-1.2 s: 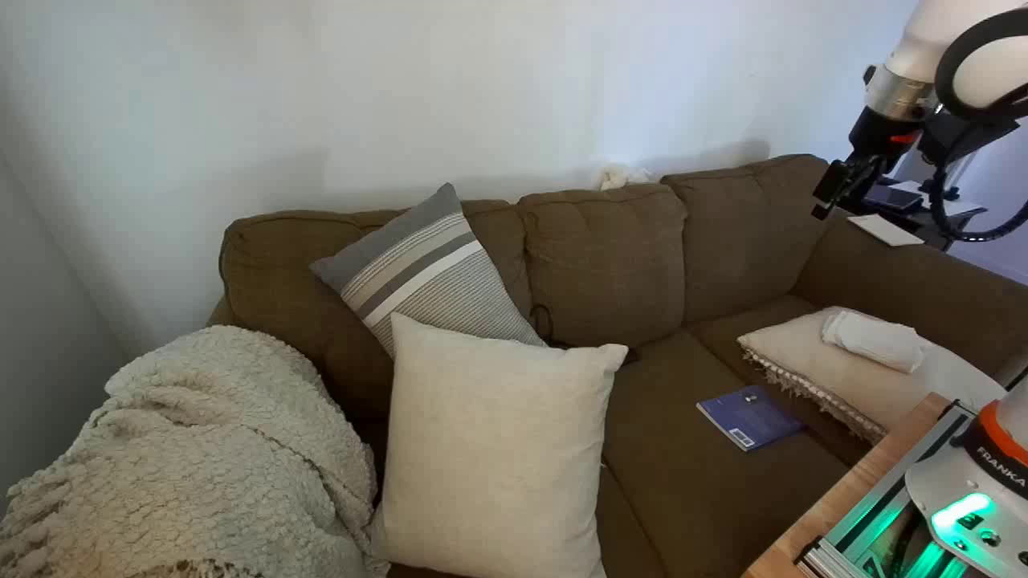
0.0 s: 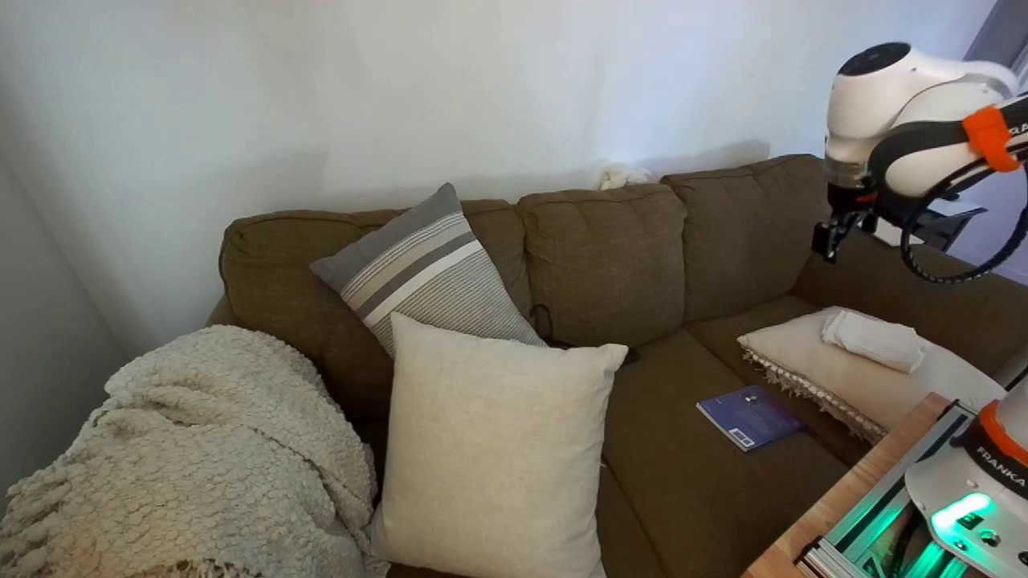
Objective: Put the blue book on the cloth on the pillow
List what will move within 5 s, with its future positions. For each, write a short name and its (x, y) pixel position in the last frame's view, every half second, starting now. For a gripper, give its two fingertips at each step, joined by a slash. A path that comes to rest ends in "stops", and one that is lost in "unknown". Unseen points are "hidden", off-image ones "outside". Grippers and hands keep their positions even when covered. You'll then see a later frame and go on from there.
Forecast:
gripper: (866, 228)/(831, 257) (853, 281)/(827, 310) (846, 306)/(820, 333) (815, 373)/(783, 398) (797, 371)/(764, 393) (742, 357)/(712, 376) (750, 378)/(723, 401) (749, 378)/(722, 401) (736, 399)/(709, 422) (724, 411)/(693, 427) (737, 408)/(707, 423)

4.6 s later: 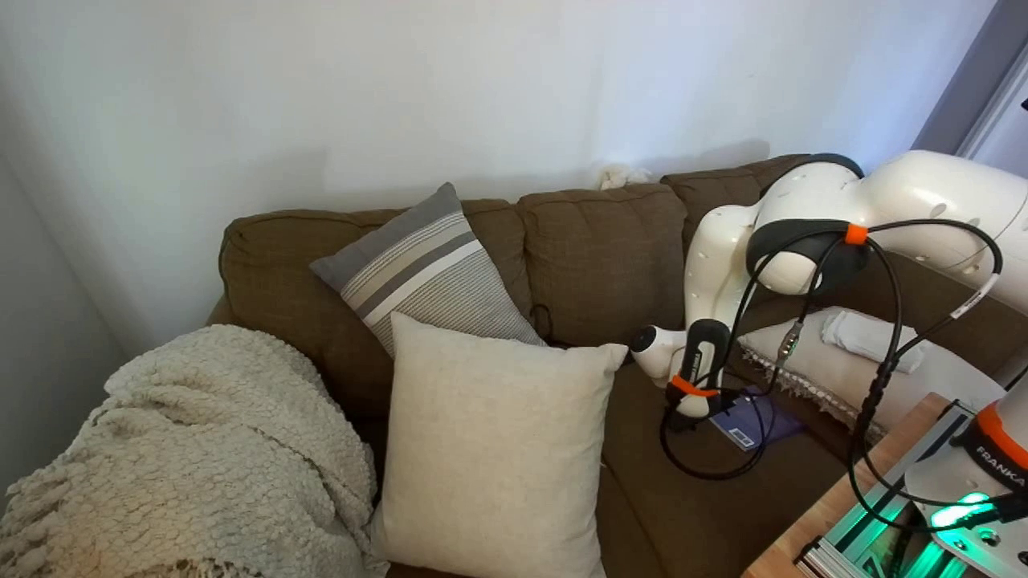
blue book: (750, 417) (752, 417) (773, 409) (774, 406) (767, 386) (760, 366) (782, 330) (813, 304) (839, 303) (868, 315) (897, 337)
gripper: (726, 412)/(694, 427) (742, 405)/(713, 420) (761, 399)/(749, 406) (756, 401)/(753, 404) (729, 388)/(726, 391) (742, 350)/(738, 353) (785, 308)/(781, 310) (799, 303)/(795, 305) (827, 284)/(825, 287) (840, 308)/(837, 311) (879, 310)/(876, 313)

